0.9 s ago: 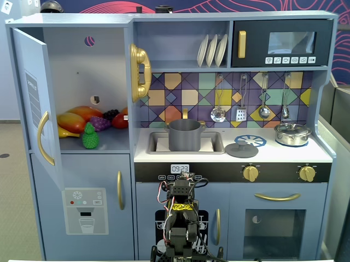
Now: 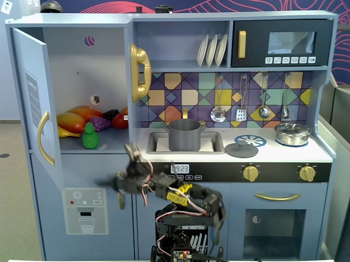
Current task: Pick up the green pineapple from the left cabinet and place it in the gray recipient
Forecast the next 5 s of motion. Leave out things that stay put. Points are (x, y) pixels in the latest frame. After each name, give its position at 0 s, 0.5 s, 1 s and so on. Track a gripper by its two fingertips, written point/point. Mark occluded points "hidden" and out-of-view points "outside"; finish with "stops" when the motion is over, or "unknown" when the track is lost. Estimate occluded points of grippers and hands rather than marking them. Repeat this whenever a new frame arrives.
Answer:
green toy pineapple: (90, 136) (90, 136) (90, 136) (90, 136) (91, 133) (91, 130) (157, 106) hidden hidden (182, 136) (181, 135)
black robot gripper: (93, 183)/(100, 180) (87, 169)/(99, 165) (82, 156)/(99, 150) (77, 142)/(98, 134) (78, 138)/(98, 130) (79, 133)/(98, 126) (149, 109)/(166, 105) (173, 113)/(191, 113) (176, 145)/(189, 145) (179, 177)/(186, 177) (179, 188)/(184, 188)

